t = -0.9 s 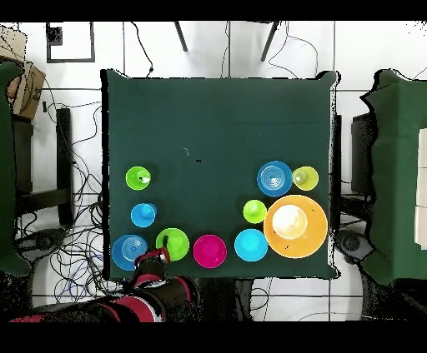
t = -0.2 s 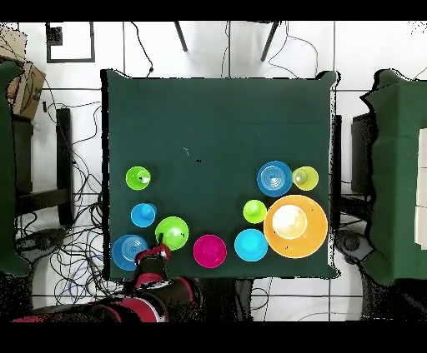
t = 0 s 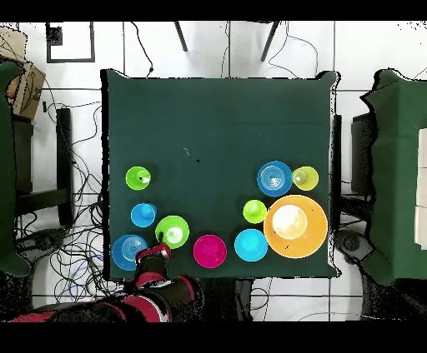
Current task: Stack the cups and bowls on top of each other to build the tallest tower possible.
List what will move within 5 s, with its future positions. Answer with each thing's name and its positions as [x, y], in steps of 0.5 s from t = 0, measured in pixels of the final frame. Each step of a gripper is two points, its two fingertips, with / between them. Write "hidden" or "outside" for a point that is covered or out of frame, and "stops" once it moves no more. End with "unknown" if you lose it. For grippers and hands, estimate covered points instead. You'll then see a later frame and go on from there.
green bowl: [172, 232] [173, 231] [177, 230] [177, 229] [177, 228] [176, 228] [175, 228] [175, 226] [176, 225] [177, 221] [175, 218]
gripper: [159, 234]/[159, 233] [159, 233]/[159, 233] [162, 230]/[162, 230] [163, 228]/[163, 228] [163, 229]/[163, 229] [161, 229]/[161, 229] [160, 227]/[160, 227] [159, 226]/[159, 226] [161, 225]/[161, 225] [162, 220]/[162, 220] [162, 217]/[162, 217]

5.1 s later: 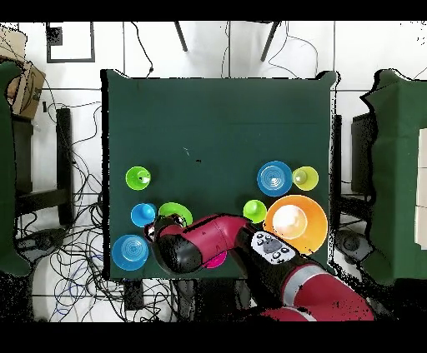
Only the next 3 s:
green bowl: [175, 218] [168, 201] [171, 186] [177, 178] [184, 174] [192, 171] [192, 163]
gripper: [160, 217]/[160, 217] [153, 202]/[153, 202] [154, 186]/[154, 186] [162, 178]/[162, 178] [169, 176]/[169, 176] [177, 175]/[177, 175] [178, 166]/[178, 166]

